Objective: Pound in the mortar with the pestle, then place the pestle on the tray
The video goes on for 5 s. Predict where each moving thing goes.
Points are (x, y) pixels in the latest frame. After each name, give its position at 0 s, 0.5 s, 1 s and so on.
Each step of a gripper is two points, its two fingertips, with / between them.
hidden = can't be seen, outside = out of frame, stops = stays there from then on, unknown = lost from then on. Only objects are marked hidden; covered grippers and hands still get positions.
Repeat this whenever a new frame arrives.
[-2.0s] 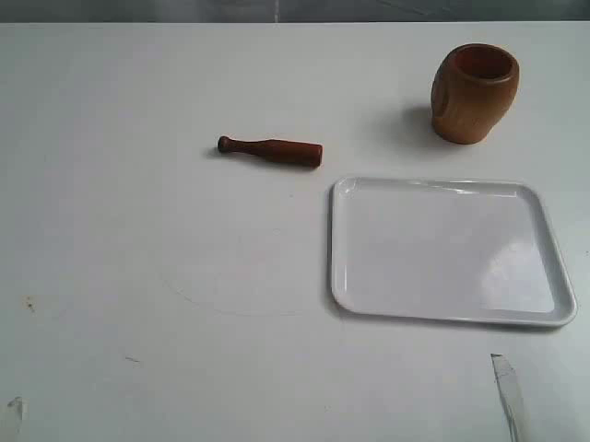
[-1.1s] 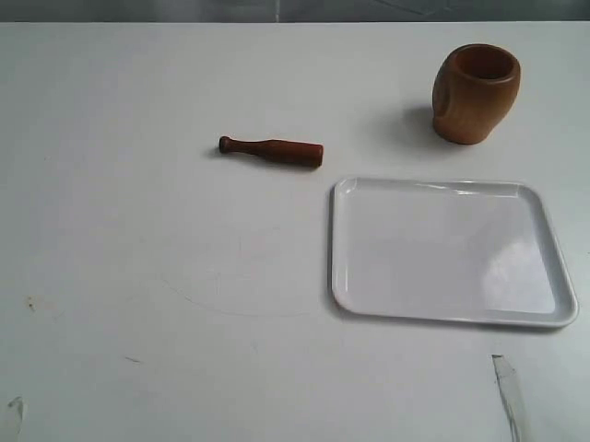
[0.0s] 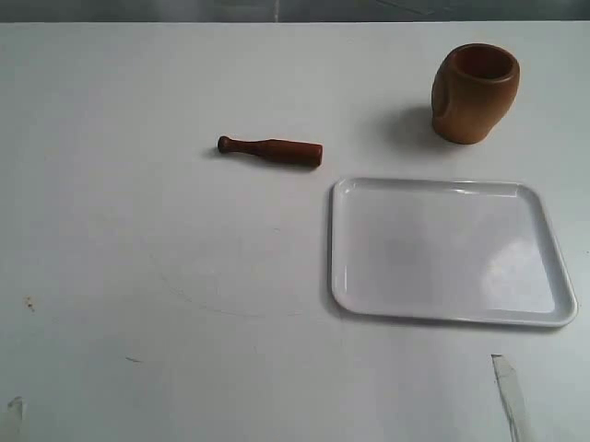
wooden pestle: (271, 151) (271, 151) (271, 151) (264, 113) (255, 65) (250, 36) hidden hidden (480, 23) (483, 50) (501, 5)
robot's right gripper: outside (402, 70)/(402, 70) (251, 152)/(253, 111) (246, 164)/(249, 131) (249, 150)/(251, 136) outside outside outside outside (478, 5)/(495, 2) outside

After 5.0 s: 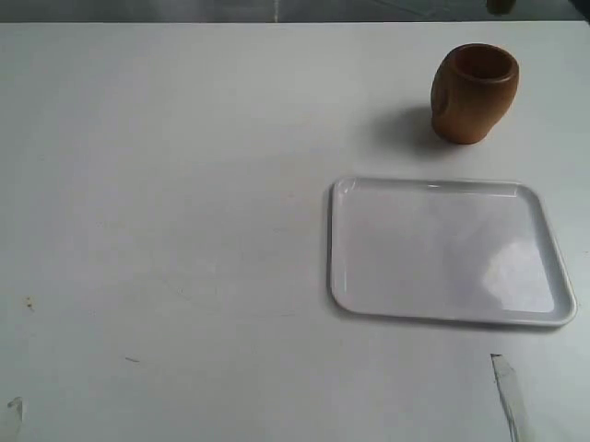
wooden pestle: (501, 5) (483, 52) hidden (480, 59) (498, 37) (486, 56) (462, 143) (461, 225) (433, 248) (421, 276) (419, 296)
wooden mortar: (475, 93) (475, 94) (475, 94) (474, 112) stops
robot's right gripper: outside (484, 8)/(501, 5) outside (476, 25)/(493, 23) outside (448, 24)/(464, 11) (407, 66)/(422, 45) (407, 238)/(409, 218) (394, 255)/(396, 236) (405, 194)/(421, 147) outside

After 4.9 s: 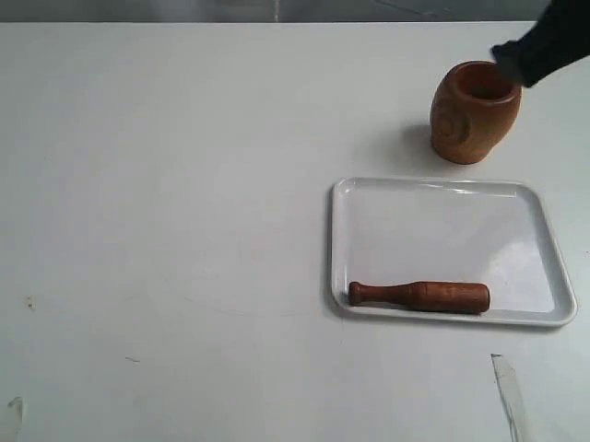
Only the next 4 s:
robot's right gripper: outside outside outside outside (562, 273)/(562, 273) outside outside stops

